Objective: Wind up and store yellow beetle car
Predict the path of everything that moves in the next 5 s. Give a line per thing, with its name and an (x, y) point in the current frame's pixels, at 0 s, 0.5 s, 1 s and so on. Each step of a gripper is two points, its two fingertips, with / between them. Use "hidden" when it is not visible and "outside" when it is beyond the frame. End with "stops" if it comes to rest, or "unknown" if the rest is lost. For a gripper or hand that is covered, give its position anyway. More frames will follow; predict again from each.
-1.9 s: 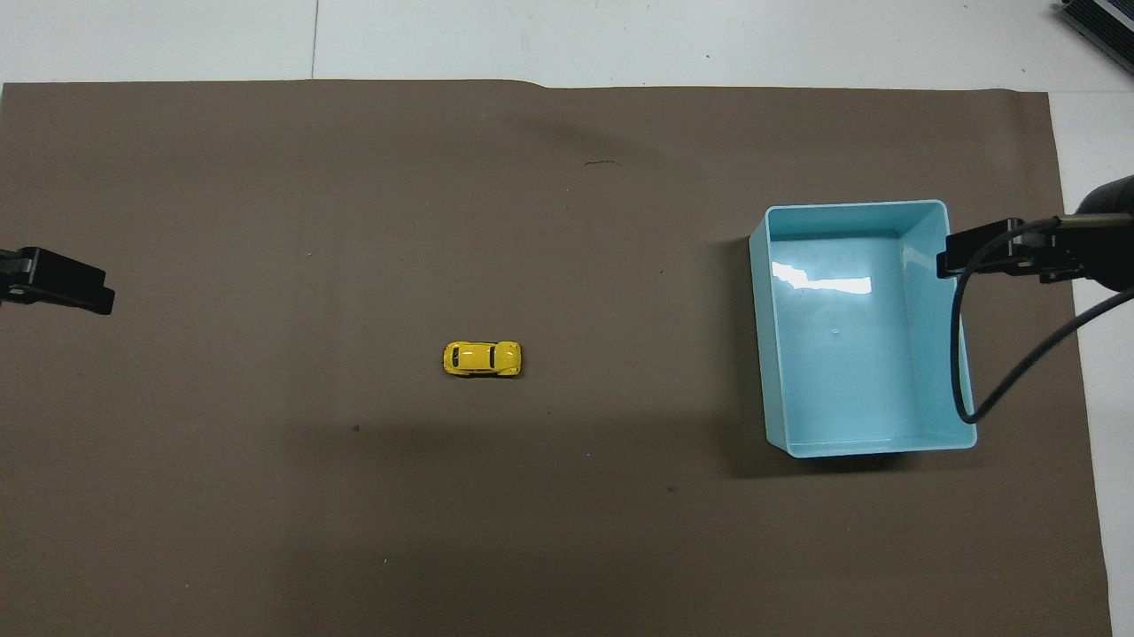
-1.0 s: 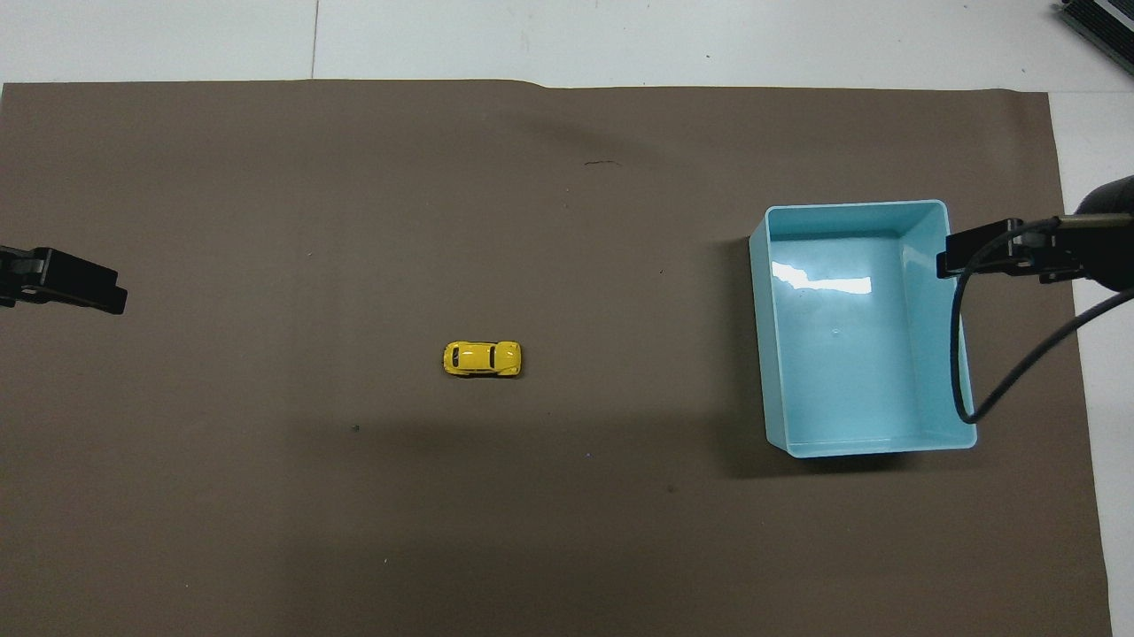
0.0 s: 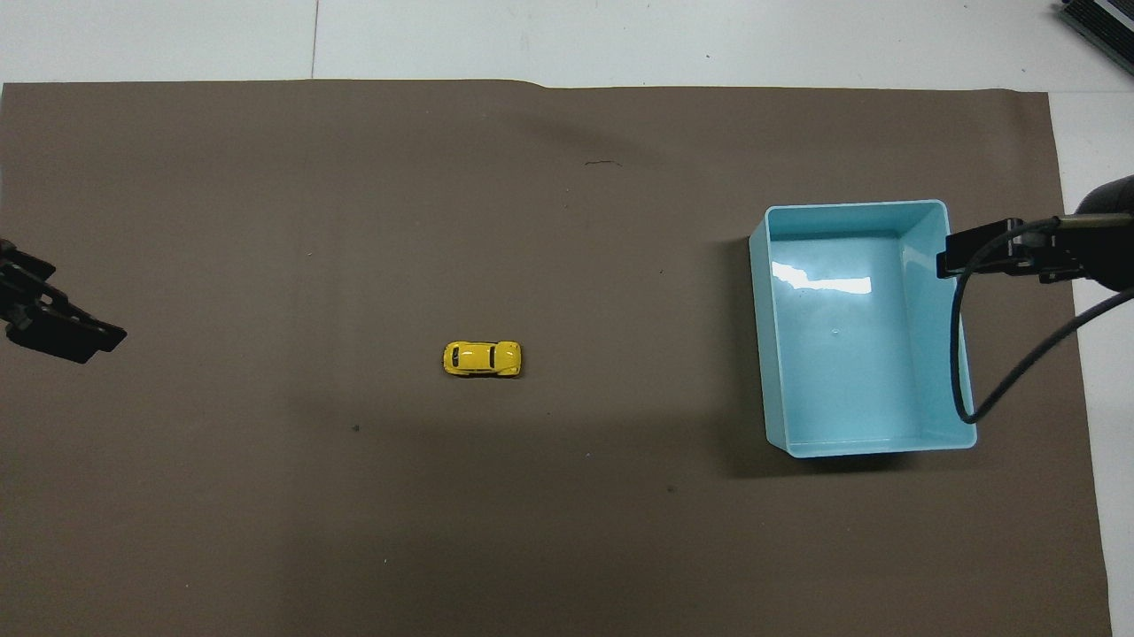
yellow beetle toy car: (482, 359) (482, 359) (482, 359) (482, 359) (482, 359) (482, 359) (482, 359) (482, 359) (481, 357) (478, 354) (444, 349)
robot's left gripper: (108, 336)/(39, 276) (141, 345)/(100, 271) (189, 344)/(160, 266) (279, 344)/(261, 270) (381, 349)/(370, 281) (459, 371)/(449, 306) (485, 377)/(474, 316) (488, 377)/(476, 317) (491, 376)/(481, 326) (486, 366)/(480, 337) (452, 364)/(447, 335)

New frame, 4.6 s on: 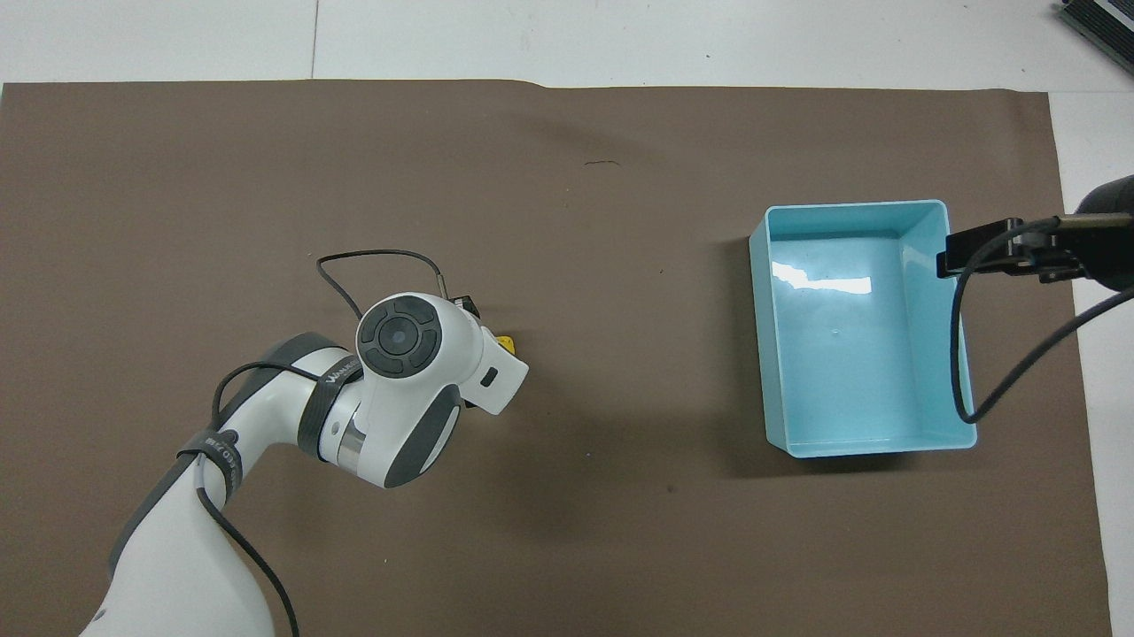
yellow beetle toy car: (477, 352) (439, 349) (402, 343) (377, 341) (351, 342) (390, 358) (489, 377) (641, 399) (723, 410) stops
robot's left gripper: (485, 366)/(479, 337) (446, 364)/(441, 334) (408, 359)/(405, 329) (380, 358)/(377, 328) (353, 356)/(352, 327) (347, 366)/(348, 331) (322, 345)/(315, 274) (279, 306)/(228, 252) (218, 274)/(137, 254) (156, 276)/(62, 272) (149, 283)/(54, 279)
robot's right gripper: (1042, 270)/(945, 266) (1042, 270)/(945, 266) (1042, 270)/(945, 266) (1042, 270)/(945, 266) (1042, 270)/(945, 266) (1042, 270)/(945, 266) (1042, 270)/(945, 266) (1042, 270)/(945, 266) (1051, 272)/(955, 266) (1045, 288)/(948, 285) (960, 312)/(886, 361)

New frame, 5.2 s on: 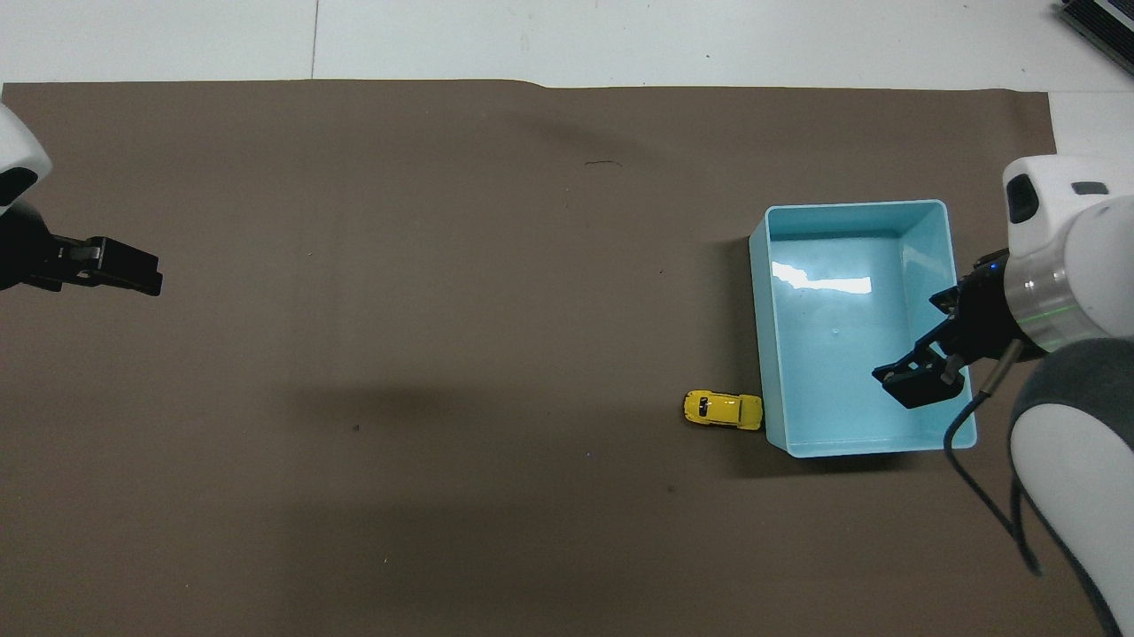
yellow beetle toy car: (723, 410) (723, 410) (723, 410) (723, 410) (723, 410) (723, 410) (723, 410) (722, 415) (711, 400) (685, 371) (721, 368)
robot's left gripper: (149, 283)/(55, 279) (149, 281)/(54, 279) (136, 286)/(38, 285) stops
robot's right gripper: (936, 307)/(884, 375) (839, 297)/(820, 372) (772, 296)/(762, 366) (722, 327)/(717, 395) (723, 350)/(717, 417) (708, 372)/(704, 437) (708, 386)/(703, 447) (706, 398)/(703, 430) (691, 376)/(687, 408) (663, 348)/(658, 381) (700, 347)/(694, 382)

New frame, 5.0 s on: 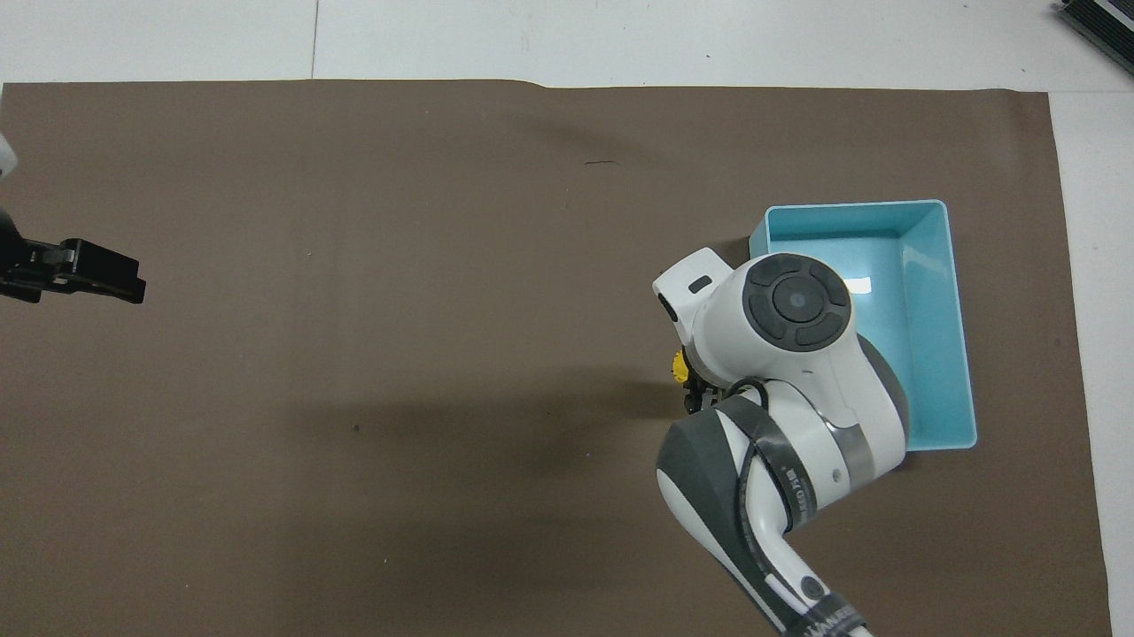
yellow beetle toy car: (719, 368) (792, 359) (835, 358) (860, 349) (863, 346) (858, 349) (843, 350) stops
robot's right gripper: (697, 347)/(692, 382) (767, 340)/(769, 377) (821, 345)/(825, 381) (835, 334)/(837, 370) (857, 331)/(855, 364) (838, 333)/(836, 365) (825, 333)/(823, 364) (835, 307)/(827, 369) (880, 265)/(863, 335) (943, 257)/(903, 329) (968, 242)/(897, 293)

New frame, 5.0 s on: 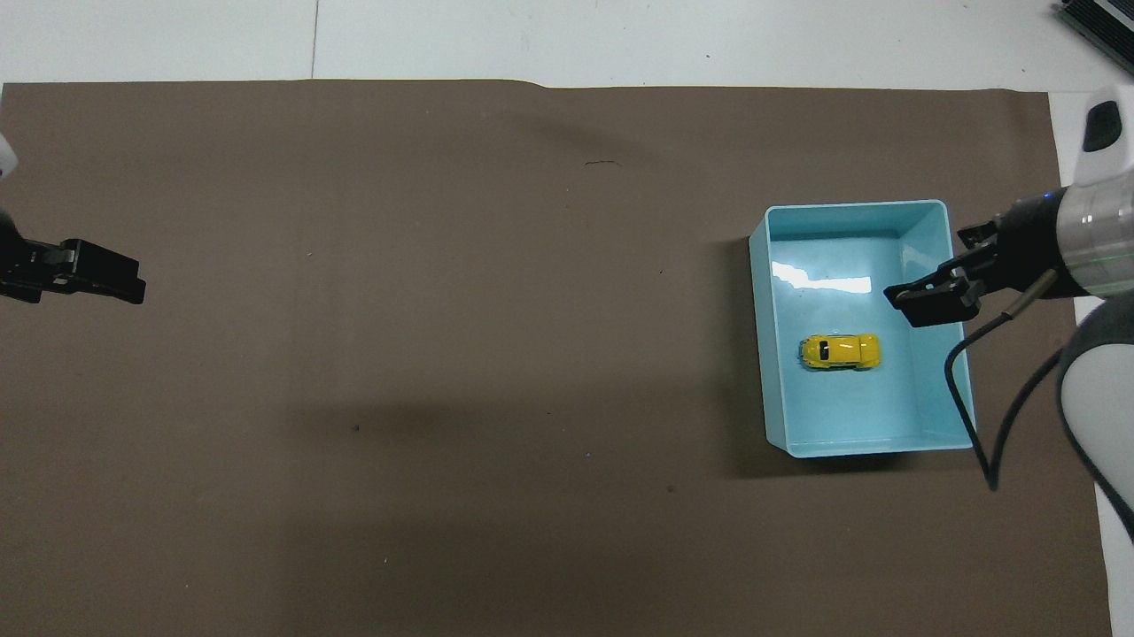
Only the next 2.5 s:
robot's right gripper: (966, 242)/(896, 294) (1042, 281)/(954, 305) (1102, 285)/(1008, 302) (1110, 280)/(1014, 298) (1129, 279)/(1027, 299) outside/(1034, 297)

